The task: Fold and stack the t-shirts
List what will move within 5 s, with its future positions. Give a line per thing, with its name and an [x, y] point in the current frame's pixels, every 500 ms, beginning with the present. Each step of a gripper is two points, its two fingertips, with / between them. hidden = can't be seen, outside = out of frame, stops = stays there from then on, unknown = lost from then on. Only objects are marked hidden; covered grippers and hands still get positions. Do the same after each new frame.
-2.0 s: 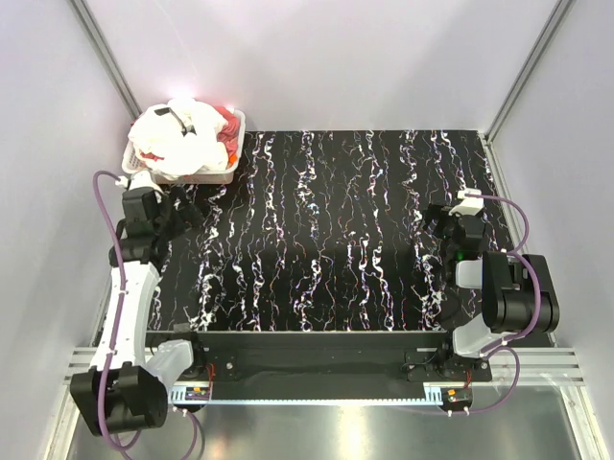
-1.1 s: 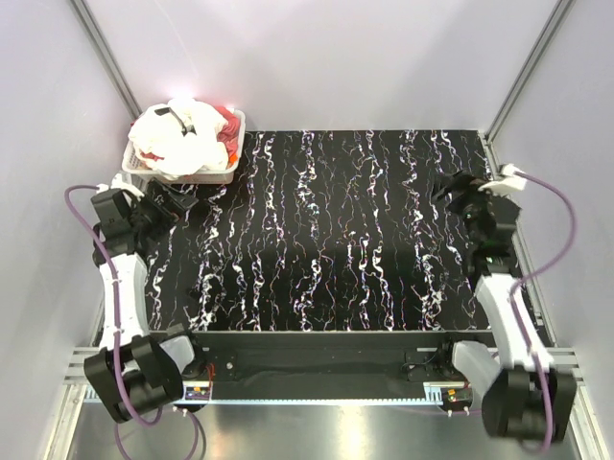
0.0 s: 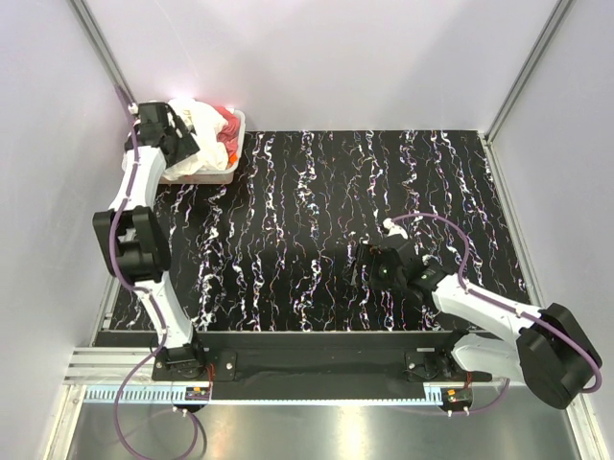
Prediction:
white t-shirt: [181, 138] [203, 126] [254, 98] [321, 254] [336, 289] stops
robot's left gripper: [169, 164]/[192, 151] [188, 128]/[188, 127] [181, 36]/[183, 35] [213, 213]/[242, 206] [220, 256]/[243, 248] [218, 277]/[235, 267] [223, 269]/[228, 266] stops
robot's right gripper: [345, 276]/[372, 280] [342, 273]/[368, 277] [352, 266]/[378, 271] [383, 232]/[411, 242] [374, 251]/[404, 263] [373, 256]/[401, 268] [373, 254]/[401, 267] [384, 263]/[403, 273] [384, 267]/[396, 273] [387, 268]/[394, 273] [390, 267]/[393, 269]

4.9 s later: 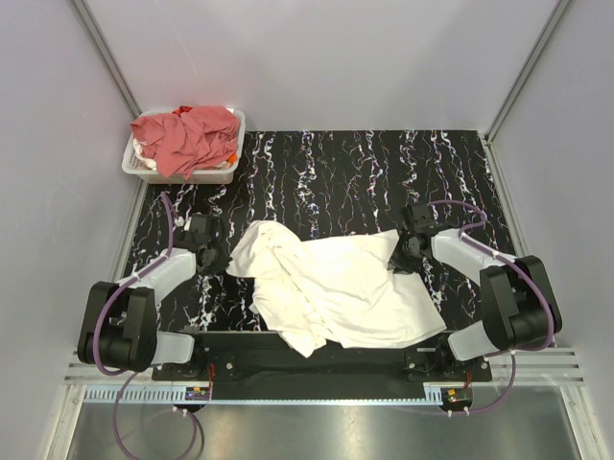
white t-shirt: [336, 289] [336, 289] [333, 270] [319, 250] [313, 257] [325, 257] [341, 287] [342, 287] [342, 271] [343, 242] [345, 238]
robot's left gripper: [225, 266]/[225, 266] [223, 266]/[223, 266] [197, 192]/[197, 192] [161, 143]/[162, 143] [79, 133]/[79, 133] [231, 60]/[231, 60] [255, 179]/[269, 173] [258, 217]/[271, 214] [267, 212]/[279, 209] [270, 176]/[282, 172] [265, 146]/[283, 139]
robot's right gripper: [389, 268]/[394, 271] [393, 263]/[393, 263] [419, 197]/[419, 197] [486, 192]/[486, 192] [612, 237]/[612, 237] [492, 148]/[492, 148] [440, 198]/[471, 214] [416, 225]/[444, 241] [414, 221]/[439, 236] [418, 180]/[438, 197] [425, 165]/[447, 184]

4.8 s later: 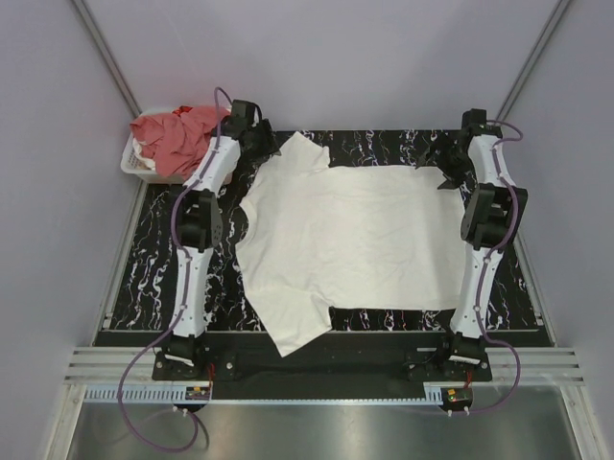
robot's left gripper: [265, 159]/[280, 153] [263, 188]/[282, 184] [270, 290]/[288, 289] [263, 336]/[280, 337] [267, 347]/[287, 348] [293, 346]/[293, 346] [290, 347]/[290, 347] [292, 347]/[292, 347] [292, 347]/[292, 347] [285, 346]/[285, 346] [282, 307]/[282, 307]
robot's right gripper: [417, 169]/[437, 188] [441, 195]/[468, 216] [439, 232]/[464, 256] [434, 252]/[457, 279] [434, 253]/[457, 280] [443, 264]/[463, 294] [468, 284]/[479, 314] [473, 293]/[479, 316] [476, 294]/[479, 305] [477, 293]/[477, 293] [479, 274]/[479, 274]

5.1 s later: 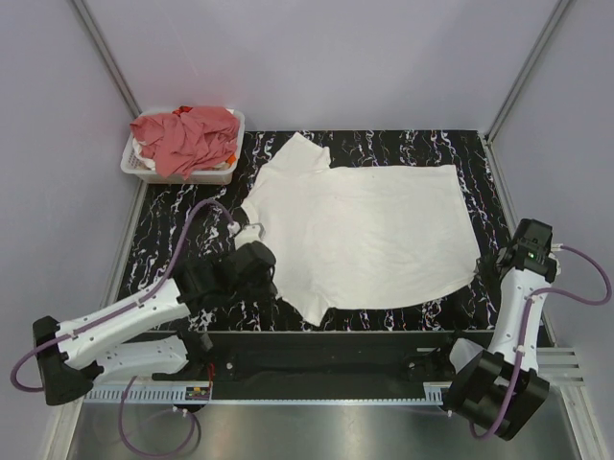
white t-shirt: [349, 233] [351, 221] [350, 213] [350, 207] [350, 207] [350, 207] [352, 206] [352, 197] [341, 235] [344, 247] [344, 254]
robot's left gripper: [275, 290]/[275, 290] [265, 234]/[265, 234] [267, 199]/[267, 199] [251, 189]/[268, 186] [234, 242]/[256, 235] [239, 254]/[258, 245] [250, 249]/[254, 246] [251, 212]/[252, 212] [237, 283]/[238, 282] [237, 283]/[238, 283] [224, 284]/[243, 270]
robot's right gripper: [477, 274]/[477, 274] [477, 257]/[477, 257] [468, 239]/[468, 239] [459, 206]/[472, 233] [461, 240]/[476, 268] [461, 243]/[476, 269] [463, 246]/[471, 261] [476, 226]/[476, 226] [464, 270]/[464, 270] [473, 281]/[473, 281] [473, 260]/[478, 292]

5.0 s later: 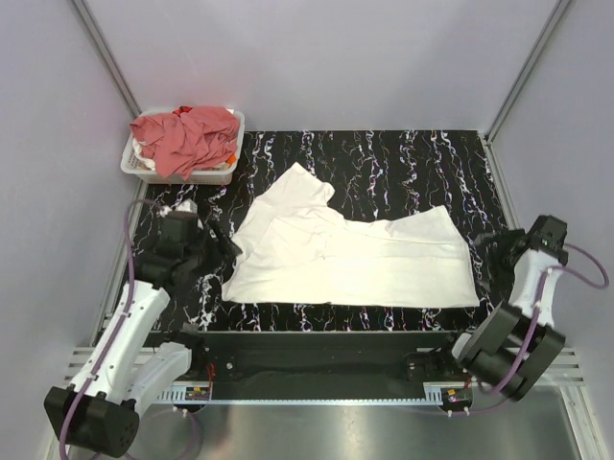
white t-shirt: [344, 254] [344, 254] [344, 254] [344, 254] [352, 247] stops
robot's left gripper: [219, 263]/[240, 251] [208, 250]/[232, 244] [208, 251]/[232, 244] [208, 252]/[232, 245] [230, 186]/[251, 181] [270, 165]/[289, 161] [285, 160]/[300, 154] [299, 165]/[308, 161] [304, 166]/[304, 166] [304, 165]/[304, 165] [297, 151]/[297, 151]
robot's right gripper: [473, 246]/[478, 278] [451, 191]/[468, 211] [439, 207]/[450, 215] [448, 213]/[448, 213] [468, 211]/[468, 211] [459, 204]/[459, 204] [453, 203]/[453, 203] [451, 202]/[451, 202] [451, 202]/[451, 202] [448, 201]/[448, 201] [450, 192]/[450, 192]

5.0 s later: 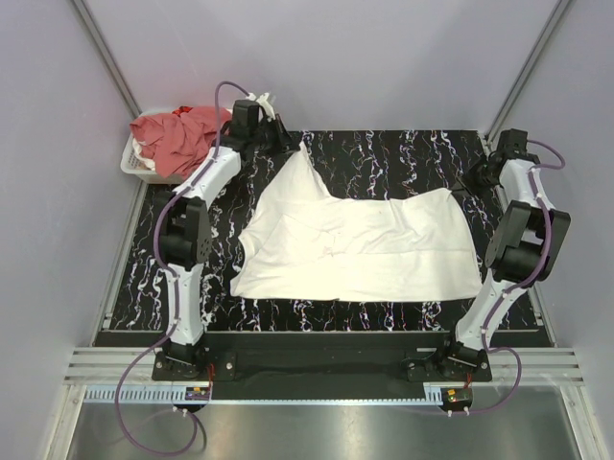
white t-shirt: [351, 242] [356, 248] [359, 254] [359, 256] [359, 256] [359, 256] [359, 256] [359, 256] [359, 256] [359, 256] [354, 255]
robot's left gripper: [299, 147]/[299, 147] [286, 178]/[286, 178] [270, 216]/[270, 216] [261, 235]/[266, 235] [260, 252]/[273, 250] [264, 246]/[271, 245] [258, 249]/[268, 248] [262, 236]/[279, 236] [269, 242]/[278, 242] [271, 242]/[271, 242] [241, 206]/[241, 206]
robot's right gripper: [450, 191]/[450, 191] [452, 208]/[452, 208] [466, 224]/[466, 224] [470, 225]/[470, 225] [466, 222]/[466, 222] [464, 222]/[464, 222] [464, 222]/[464, 222] [462, 221]/[462, 221] [461, 223]/[461, 223] [461, 222]/[461, 222] [460, 208]/[460, 208]

